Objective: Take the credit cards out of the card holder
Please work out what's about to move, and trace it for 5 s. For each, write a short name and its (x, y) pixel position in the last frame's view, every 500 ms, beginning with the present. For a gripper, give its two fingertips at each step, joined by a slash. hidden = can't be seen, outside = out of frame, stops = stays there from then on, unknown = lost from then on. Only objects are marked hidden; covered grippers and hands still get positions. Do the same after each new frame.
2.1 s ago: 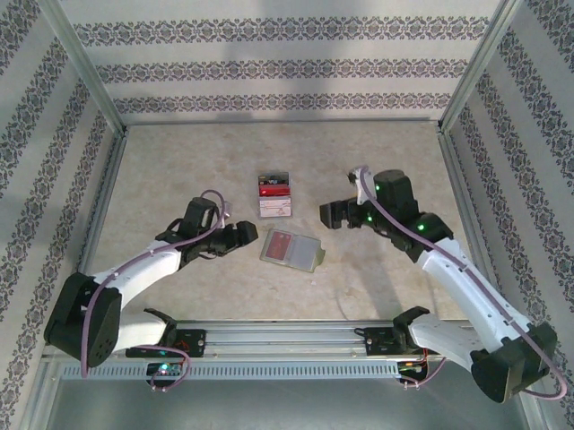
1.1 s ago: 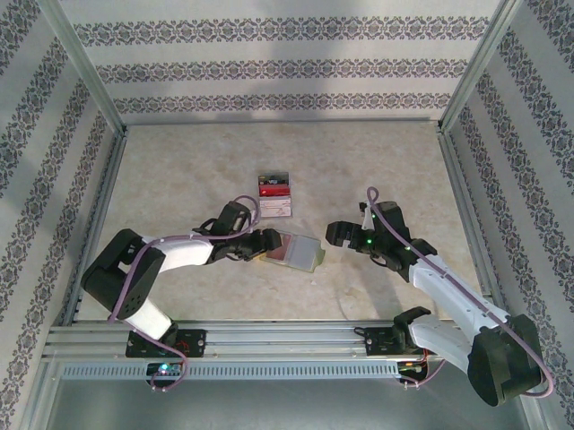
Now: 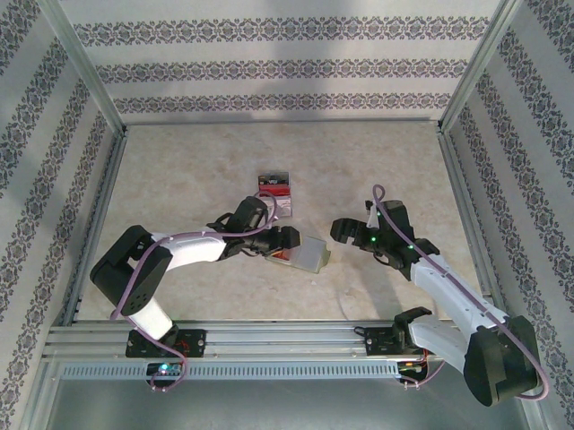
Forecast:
robot's left gripper: (287, 248)/(301, 243) (310, 257)/(325, 255) (317, 258)/(332, 256) (318, 255)/(334, 252) (308, 236)/(324, 234) (271, 233)/(281, 229) (276, 236)/(280, 234) stops
robot's right gripper: (334, 228)/(359, 235) (341, 226)/(363, 237) (343, 225)/(365, 237) (345, 226)/(366, 240) (341, 230)/(355, 241) (310, 225)/(322, 235) (288, 235)/(299, 244) (287, 235)/(297, 243) (287, 239)/(296, 247) (286, 245)/(295, 252) (284, 246)/(293, 252)

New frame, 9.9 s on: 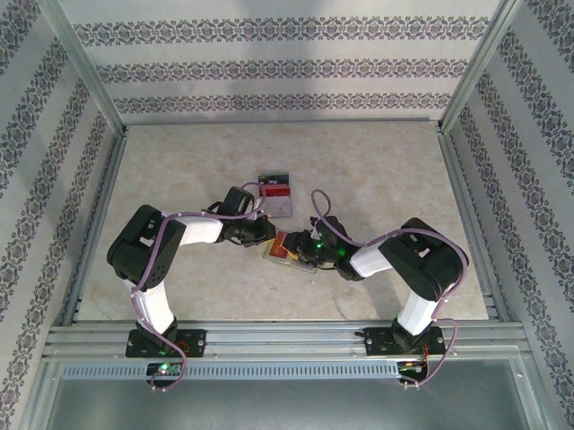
red credit card: (280, 245) (284, 244) (287, 245) (289, 246) (290, 246) (293, 247) (298, 247) (312, 235) (319, 205) (313, 198) (299, 208)
robot's left gripper: (275, 238)/(276, 237) (275, 238)/(277, 237) (275, 238)/(276, 237) (275, 238)/(276, 237) (275, 238)/(276, 237) (275, 238)/(276, 238) (275, 238)/(278, 237) (267, 215)/(277, 212) (243, 189)/(256, 191) (237, 189)/(250, 209) (254, 199)/(260, 226)
robot's right gripper: (282, 243)/(286, 248) (287, 241)/(290, 245) (290, 243)/(293, 246) (295, 245)/(297, 248) (297, 247)/(298, 248) (301, 249)/(301, 249) (306, 248)/(306, 248) (321, 242)/(321, 242) (329, 209)/(329, 209) (323, 197)/(323, 197) (310, 210)/(310, 210)

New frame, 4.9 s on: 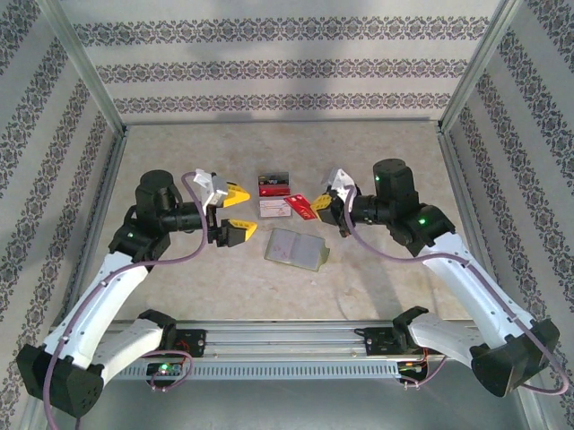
red credit card: (301, 207) (293, 215) (292, 224) (293, 226) (294, 225) (294, 224) (293, 224) (285, 213) (276, 199) (273, 192) (274, 191)
robot's left gripper: (250, 198)/(257, 225) (277, 206)/(279, 231) (286, 217)/(286, 223) (285, 227)/(285, 227) (288, 226)/(288, 227) (288, 222)/(288, 222) (289, 222)/(289, 223) (265, 208)/(275, 234) (207, 212)/(236, 232) (188, 224)/(223, 235) (192, 223)/(225, 236)
robot's right gripper: (312, 207)/(312, 207) (304, 217)/(304, 216) (300, 223)/(300, 223) (305, 232)/(306, 209) (305, 240)/(305, 210) (300, 233)/(299, 219) (299, 223)/(299, 223) (298, 218)/(298, 218) (285, 201)/(285, 201) (273, 192)/(273, 192) (275, 189)/(275, 189)

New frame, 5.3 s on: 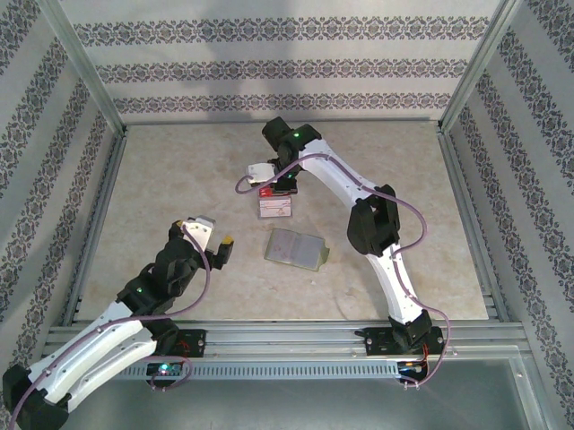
robot's left gripper: (194, 223)/(227, 237) (195, 224)/(227, 238) (195, 224)/(228, 239) (196, 224)/(228, 239) (196, 224)/(228, 239) (196, 225)/(228, 240) (197, 225)/(229, 239) (201, 224)/(233, 236) (208, 224)/(240, 234) (222, 231)/(251, 238) (253, 244)/(274, 246)
robot's right gripper: (275, 191)/(275, 191) (275, 190)/(275, 190) (274, 187)/(274, 187) (277, 187)/(277, 187) (277, 193)/(277, 187) (277, 193)/(277, 184) (279, 179)/(281, 167) (295, 183)/(304, 165) (322, 200)/(351, 185) (339, 217)/(365, 220) (337, 221)/(360, 231)

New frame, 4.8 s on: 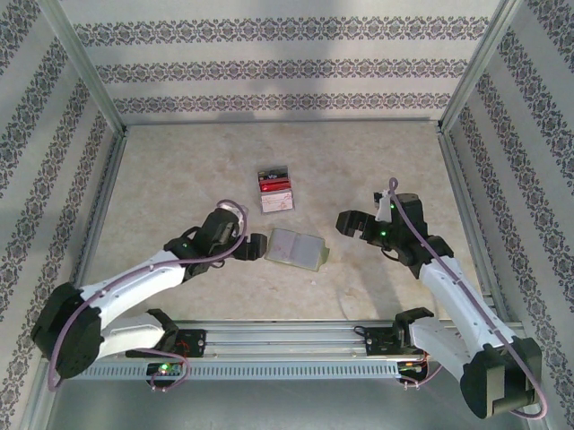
robot's left gripper: (238, 238)/(263, 242) (268, 253)/(283, 252) (273, 251)/(287, 250) (284, 250)/(297, 249) (306, 250)/(318, 251) (329, 258)/(340, 260) (308, 242)/(321, 244) (271, 241)/(286, 240) (272, 249)/(285, 248) (279, 250)/(292, 250) (299, 246)/(312, 247)
robot's right gripper: (339, 220)/(363, 228) (337, 221)/(360, 230) (339, 221)/(362, 231) (339, 221)/(361, 232) (339, 222)/(361, 232) (345, 218)/(367, 230) (351, 216)/(374, 228) (354, 218)/(377, 230) stops

